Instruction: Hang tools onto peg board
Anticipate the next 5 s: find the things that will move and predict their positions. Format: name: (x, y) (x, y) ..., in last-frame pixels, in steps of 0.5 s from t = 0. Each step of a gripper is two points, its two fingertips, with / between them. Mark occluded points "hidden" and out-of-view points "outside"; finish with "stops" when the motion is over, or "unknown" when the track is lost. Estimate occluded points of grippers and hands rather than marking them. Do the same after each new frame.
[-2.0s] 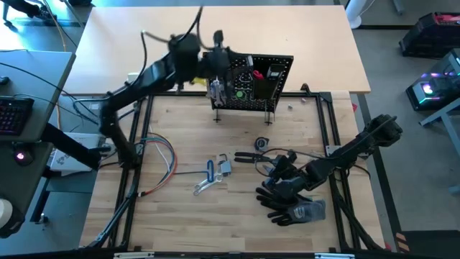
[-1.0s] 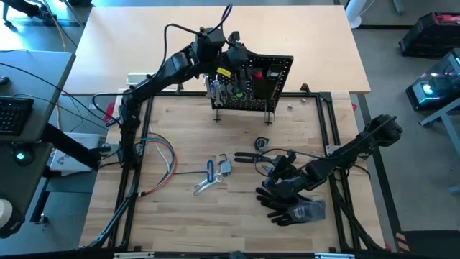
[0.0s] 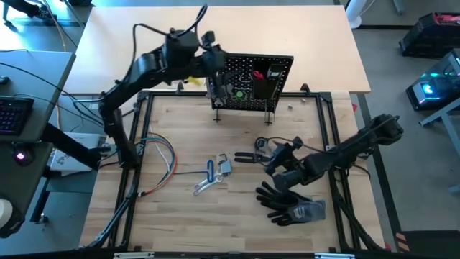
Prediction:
robot's left gripper: (236, 58)/(239, 71) (215, 82)/(216, 95) (192, 97)/(192, 111) (186, 100)/(186, 114) (182, 95)/(182, 109) (173, 88)/(173, 102) (173, 90)/(174, 104) (175, 92)/(175, 106) (181, 100)/(181, 113) stops
robot's right gripper: (267, 146)/(272, 142) (270, 138)/(273, 133) (274, 145)/(278, 140) (282, 121)/(287, 119) (283, 110)/(291, 108) (285, 106)/(294, 107) (285, 106)/(293, 107) (284, 107)/(291, 108) (286, 108)/(289, 108) (284, 114)/(287, 113) (286, 122)/(289, 121)

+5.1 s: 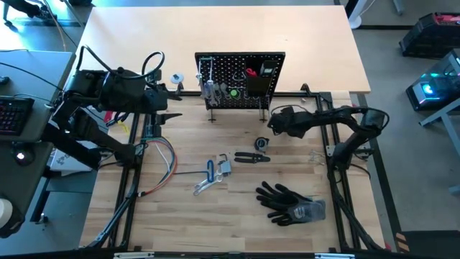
small silver socket: hidden hidden hidden (277, 114) (280, 79) (271, 46) (269, 47) (266, 49) hidden hidden hidden
robot's right gripper: (288, 122)/(291, 121) (289, 125)/(293, 124) (278, 136)/(280, 134) (275, 117)/(276, 114) (277, 81)/(279, 77) (271, 38)/(274, 35) (267, 39)/(269, 37) (262, 50)/(264, 48) (262, 53)/(264, 49) (280, 41)/(284, 37) (297, 77)/(302, 73)

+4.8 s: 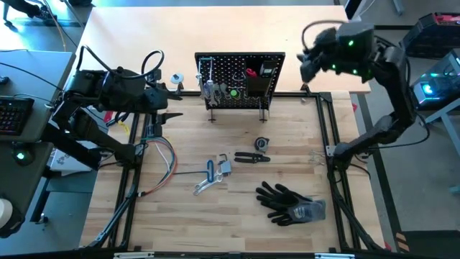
robot's left gripper: (182, 99)/(182, 113) (185, 110)/(183, 123) stops
robot's right gripper: (296, 56)/(301, 52) (289, 102)/(293, 98) (287, 125)/(292, 122) (293, 114)/(302, 114) (295, 106)/(304, 107) (297, 107)/(305, 109) (282, 99)/(290, 102) (285, 91)/(293, 93) (291, 96)/(299, 97) (296, 95)/(304, 96) (296, 100)/(305, 100)

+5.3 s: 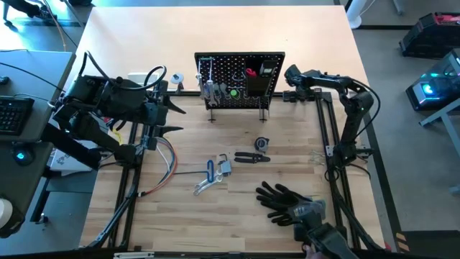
robot's left gripper: (185, 113)/(183, 127) (185, 110)/(183, 124) (185, 110)/(183, 124) (185, 110)/(183, 124) (185, 110)/(183, 124) (185, 111)/(182, 124) (185, 111)/(182, 124) (187, 111)/(184, 124) (197, 116)/(194, 129) (203, 131)/(199, 143) (214, 157)/(209, 167)
robot's right gripper: (296, 102)/(305, 101) (296, 100)/(304, 99) (296, 102)/(299, 102) (295, 111)/(296, 110) (293, 124)/(294, 124) (288, 125)/(289, 125) (286, 126)/(288, 125) (306, 114)/(308, 112) (310, 107)/(313, 106) (297, 120)/(299, 118) (289, 153)/(290, 150)

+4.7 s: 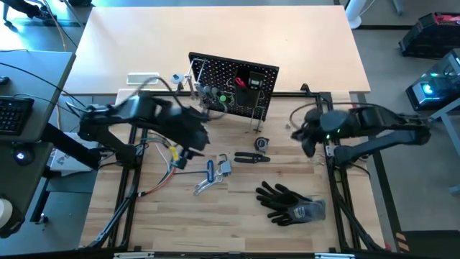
robot's left gripper: (208, 142)/(203, 154) (218, 164)/(212, 173) (226, 172)/(221, 182) (230, 166)/(226, 176) (235, 150)/(234, 159) (240, 146)/(239, 154) (239, 145)/(238, 154) (239, 145)/(238, 153) (239, 145)/(238, 153) (238, 148)/(237, 156) (238, 149)/(237, 157)
robot's right gripper: (291, 136)/(292, 134) (283, 160)/(284, 157) (273, 165)/(274, 162) (273, 154)/(274, 151) (269, 132)/(270, 130) (261, 124)/(263, 122) (258, 116)/(260, 114) (260, 111)/(262, 109) (258, 113)/(259, 111) (260, 123)/(262, 118) (280, 127)/(284, 123)

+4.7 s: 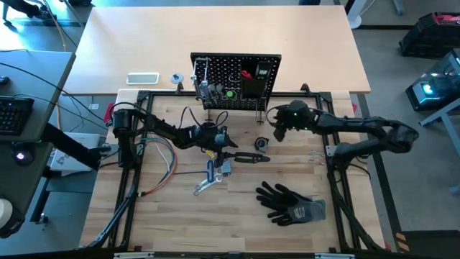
robot's left gripper: (238, 148)/(237, 156) (238, 150)/(237, 158) (239, 151)/(238, 159) (240, 150)/(239, 158) (241, 149)/(239, 158) (241, 148)/(240, 157) (240, 149)/(239, 157) (240, 149)/(239, 157) (240, 149)/(239, 157) (240, 154)/(239, 162) (241, 158)/(239, 166)
robot's right gripper: (269, 124)/(272, 119) (284, 127)/(290, 123) (288, 128)/(293, 126) (287, 128)/(292, 125) (285, 128)/(289, 124) (282, 126)/(284, 125) (278, 130)/(279, 129) (273, 132)/(274, 131) (268, 137)/(269, 135) (265, 129)/(265, 127) (278, 87)/(278, 84)

